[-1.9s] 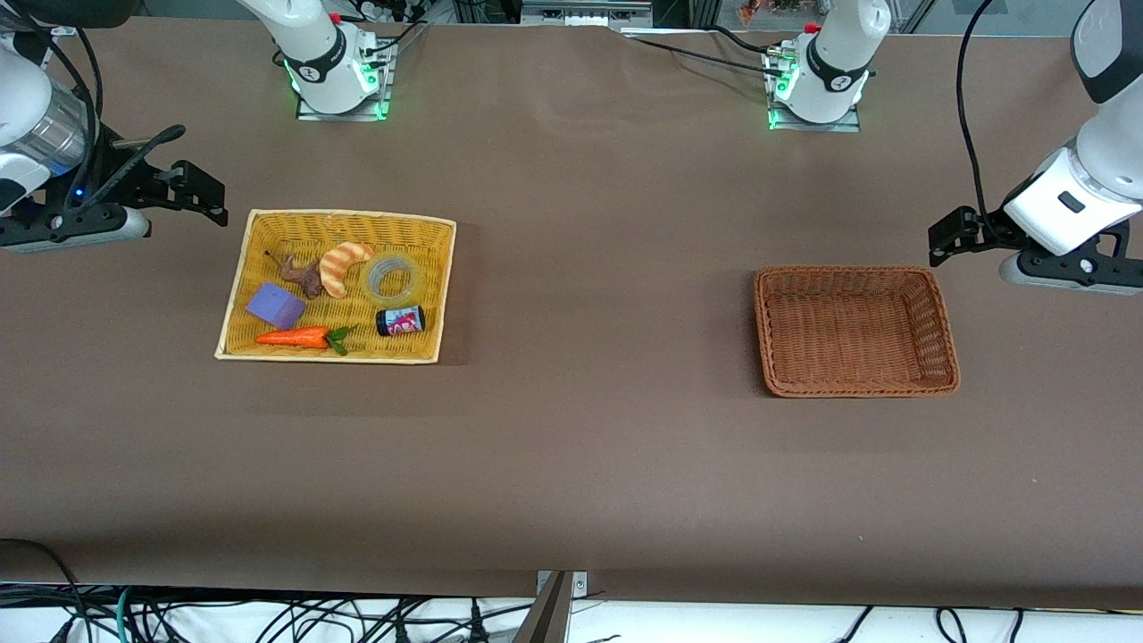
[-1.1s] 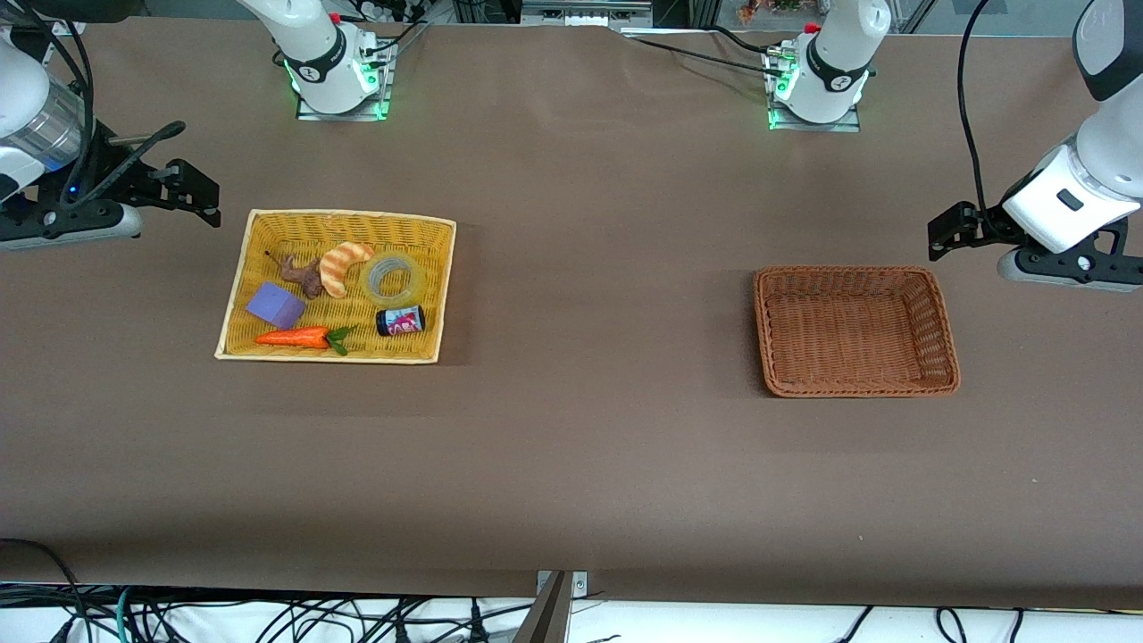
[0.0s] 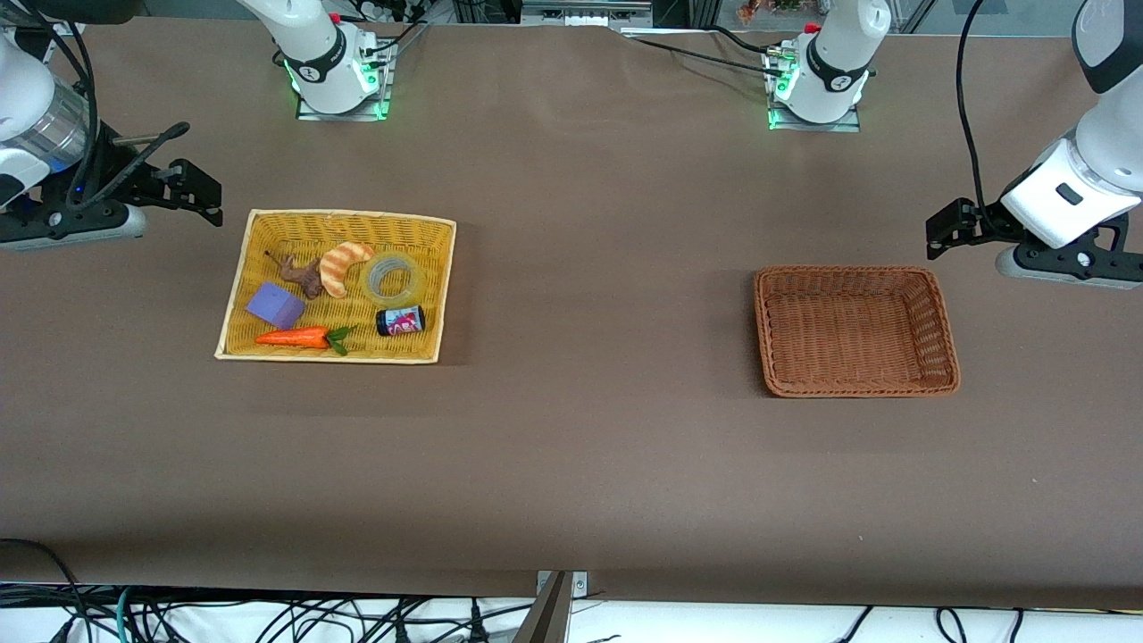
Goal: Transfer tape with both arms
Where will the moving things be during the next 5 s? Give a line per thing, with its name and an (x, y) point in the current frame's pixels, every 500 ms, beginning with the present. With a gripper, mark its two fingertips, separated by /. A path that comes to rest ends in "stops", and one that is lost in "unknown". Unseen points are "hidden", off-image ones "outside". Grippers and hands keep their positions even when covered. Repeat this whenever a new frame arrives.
yellowish tape roll: (391, 279) (391, 279) (391, 279) (391, 279) (391, 279) (391, 279) (391, 279) (391, 279) (391, 279) (395, 282) (414, 286)
robot's right gripper: (145, 230)/(217, 221) (146, 230)/(218, 220) (147, 231)/(220, 221) (152, 232)/(223, 222) (183, 243)/(250, 232) (287, 266)/(343, 258) (338, 258)/(386, 252) (350, 273)/(395, 268) (354, 281)/(389, 277) (368, 284)/(378, 282) (349, 288)/(360, 287)

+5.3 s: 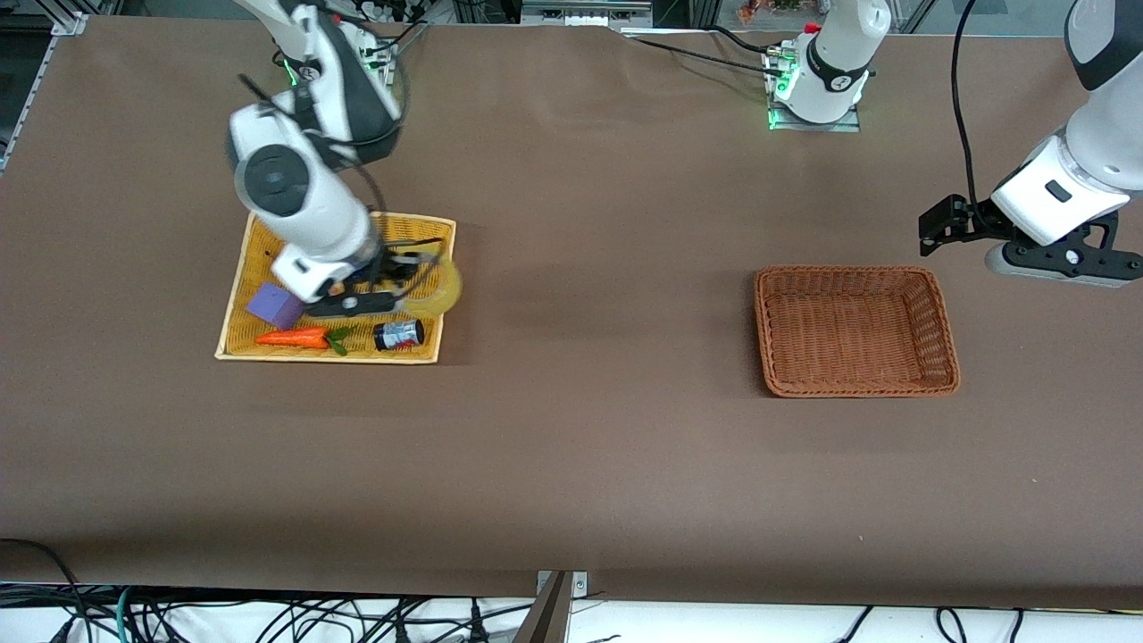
yellowish tape roll: (430, 286) (598, 265) (632, 270) (631, 272) (631, 275) (630, 275) (630, 275) (630, 275) hidden hidden (633, 276)
robot's left gripper: (925, 249)/(997, 258) (914, 248)/(985, 259) (914, 248)/(985, 259) (914, 248)/(985, 259) (914, 248)/(984, 259) (914, 248)/(984, 259) (894, 249)/(963, 262) (745, 282)/(801, 297) (617, 261)/(664, 273) (635, 276)/(676, 287) (643, 279)/(656, 283)
robot's right gripper: (387, 283)/(399, 282) (564, 262)/(575, 263) (603, 265)/(614, 266) (594, 272)/(623, 276) (517, 294)/(569, 298) (353, 273)/(417, 265) (149, 216)/(221, 202) (115, 210)/(189, 200) (115, 208)/(190, 200) (103, 209)/(178, 203) (101, 209)/(177, 203)

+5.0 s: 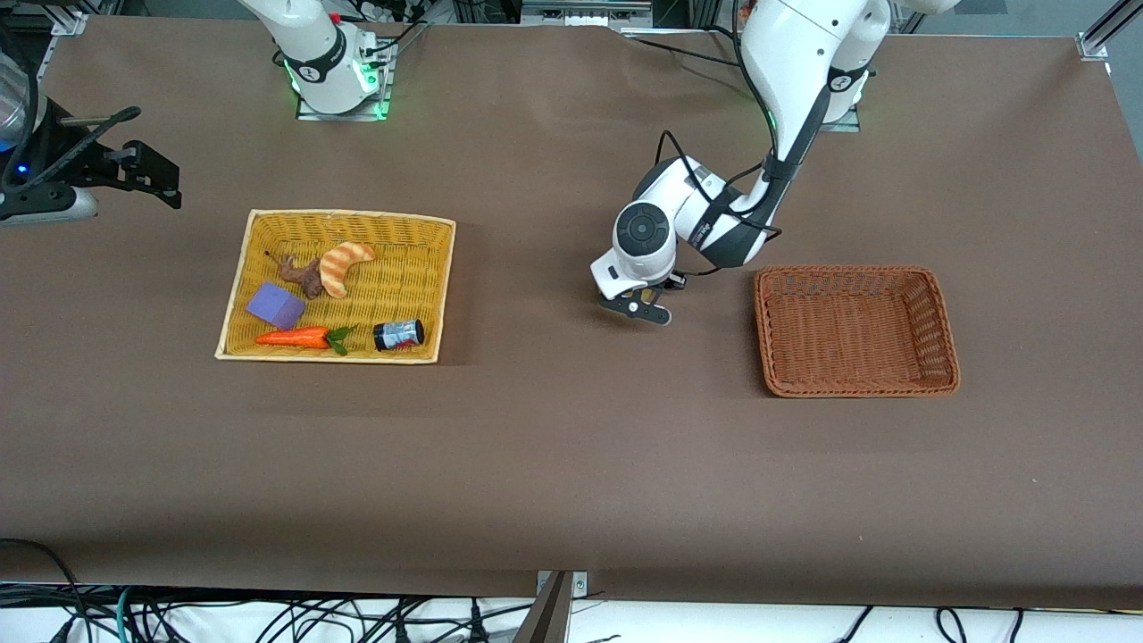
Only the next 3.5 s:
yellowish tape roll: (630, 275) (682, 291) (723, 303) (764, 315) (806, 326) stops
robot's left gripper: (642, 278)/(657, 282) (708, 297)/(721, 301) (866, 330)/(879, 335) (824, 324)/(838, 329) (850, 307)/(907, 326) (901, 271)/(970, 269) (906, 256)/(973, 258) (906, 250)/(975, 254)

